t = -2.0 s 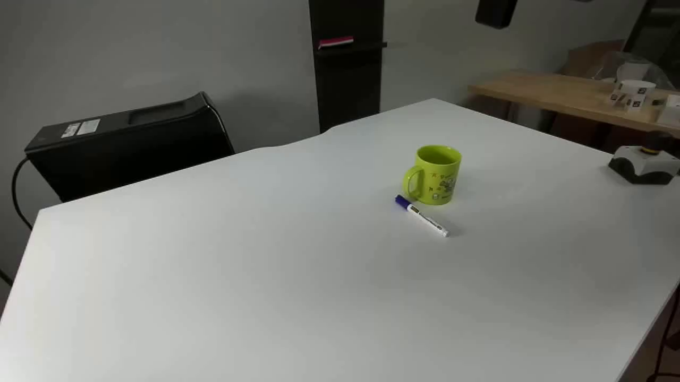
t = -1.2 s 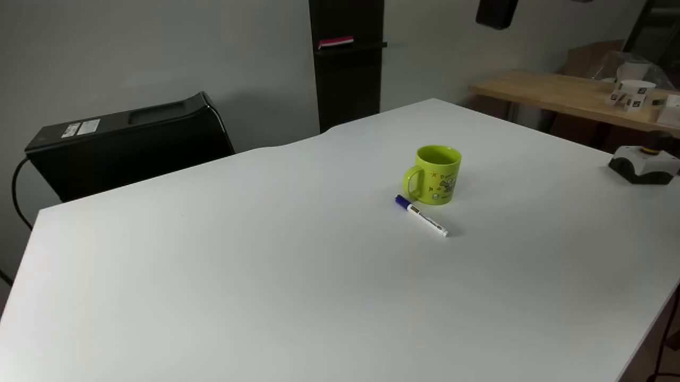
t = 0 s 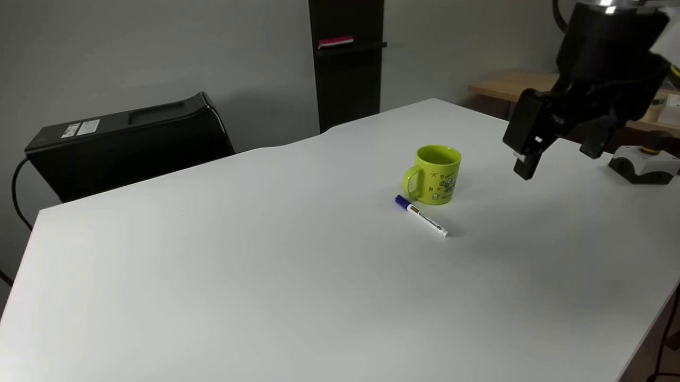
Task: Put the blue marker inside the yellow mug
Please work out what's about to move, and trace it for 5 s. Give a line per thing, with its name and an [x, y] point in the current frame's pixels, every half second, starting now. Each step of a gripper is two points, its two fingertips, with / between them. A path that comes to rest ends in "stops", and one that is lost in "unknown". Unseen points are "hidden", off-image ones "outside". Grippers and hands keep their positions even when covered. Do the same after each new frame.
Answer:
white marker with blue cap: [422, 216] [422, 216] [422, 216] [422, 216] [422, 216] [423, 215] [427, 212] [442, 207] [447, 196] [435, 189] [425, 186]
yellow-green mug: [433, 175] [433, 175] [433, 175] [433, 175] [433, 175] [433, 175] [433, 175] [455, 169] [466, 165] stops
black robot gripper: [523, 176]/[589, 155] [521, 179]/[587, 159] [515, 216]/[572, 192] [471, 246]/[518, 220] [427, 239]/[470, 218] [422, 234]/[458, 217] [431, 225]/[450, 217] [446, 219]/[456, 214] [450, 208]/[461, 204] [438, 199]/[449, 196] [427, 196]/[438, 193]

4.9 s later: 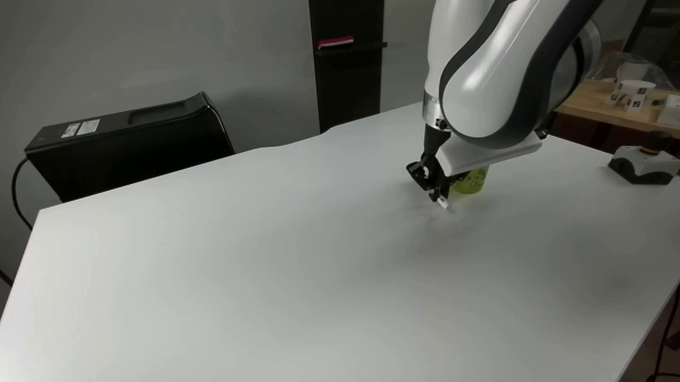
white marker with blue cap: [430, 190] [412, 174] [420, 138] [470, 144] [496, 139] [509, 130] [503, 130] [491, 132] [481, 152] [478, 151] [480, 141]
black robot gripper: [433, 199]/[444, 196] [413, 184]/[424, 181] [421, 149]/[433, 144] [470, 153]/[485, 148] [495, 147]/[511, 143] [508, 137]/[523, 133] [502, 137]/[515, 134] [490, 139]/[502, 137] [480, 157]/[493, 155] [477, 158]/[490, 156] [479, 147]/[492, 146]

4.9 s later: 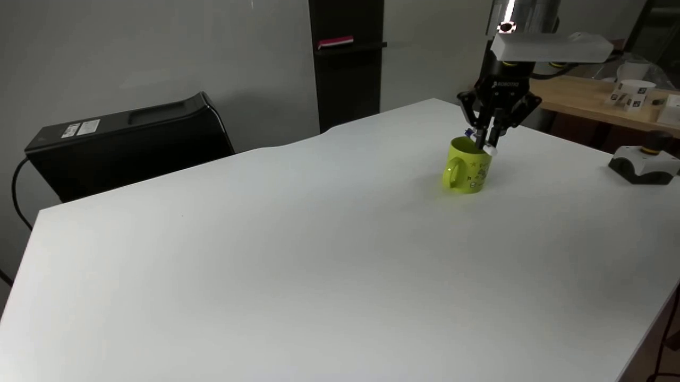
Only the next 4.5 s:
white marker with blue cap: [480, 141] [481, 142] [480, 141] [483, 132] [482, 147] [479, 151] [476, 153] [474, 157] [471, 160] [470, 162]
black robot gripper: [479, 147]/[492, 146] [479, 147]/[492, 146] [478, 146]/[491, 145] [479, 135]/[494, 133] [475, 151]/[489, 151] [471, 155]/[486, 155] [467, 154]/[486, 154] [462, 145]/[494, 147] [457, 136]/[502, 140] [454, 132]/[506, 136]

